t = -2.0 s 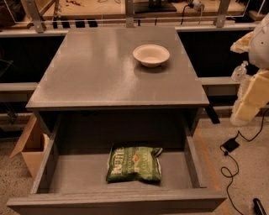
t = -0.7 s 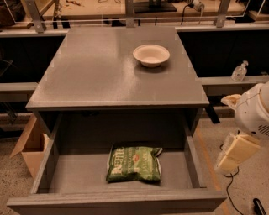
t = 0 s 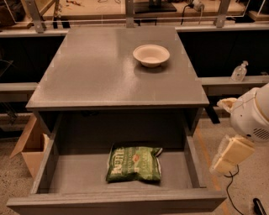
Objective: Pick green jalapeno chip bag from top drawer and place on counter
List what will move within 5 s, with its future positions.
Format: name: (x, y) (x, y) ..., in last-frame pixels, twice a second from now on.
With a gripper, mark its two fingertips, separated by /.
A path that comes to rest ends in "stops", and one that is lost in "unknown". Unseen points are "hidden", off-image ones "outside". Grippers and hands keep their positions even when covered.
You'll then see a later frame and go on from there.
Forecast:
green jalapeno chip bag: (134, 163) (134, 163) (134, 163) (134, 163) (134, 163) (134, 163) (134, 163) (134, 161) (134, 157) (137, 150) (140, 146)
robot gripper: (214, 171)/(218, 103) (193, 178)/(196, 117) (178, 180)/(183, 122) (165, 175)/(175, 123) (155, 171)/(168, 125) (146, 171)/(161, 128) (137, 173)/(151, 134) (135, 165)/(145, 138) (134, 156)/(141, 144) (137, 149)/(142, 140) (140, 145)/(145, 138)

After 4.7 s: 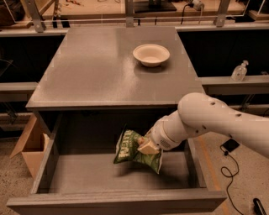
green jalapeno chip bag: (138, 148) (141, 146) (144, 143) (147, 139) (139, 141) (134, 142) (142, 132) (149, 120) (153, 105) (135, 123) (120, 129)
robot gripper: (138, 147)/(142, 139) (141, 145)/(146, 137) (145, 143)/(149, 135) (148, 141)/(153, 131) (142, 146)/(148, 132) (138, 148)/(144, 131) (148, 137)/(154, 121) (154, 125)/(161, 111) (156, 109)/(163, 97) (139, 129)/(146, 112) (125, 137)/(132, 116)

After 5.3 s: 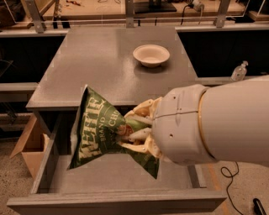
green jalapeno chip bag: (111, 132) (123, 120) (134, 109) (144, 98) (148, 89) (149, 83) (151, 78) (150, 78) (149, 78) (153, 82) (154, 83)
robot gripper: (118, 141)/(125, 118) (129, 127)/(136, 107) (139, 114)/(147, 96) (148, 102)/(156, 86) (153, 93)/(160, 78) (154, 87)/(160, 73) (154, 81)/(160, 69) (154, 81)/(160, 69) (153, 81)/(159, 69) (151, 98)/(166, 53) (151, 104)/(169, 47)

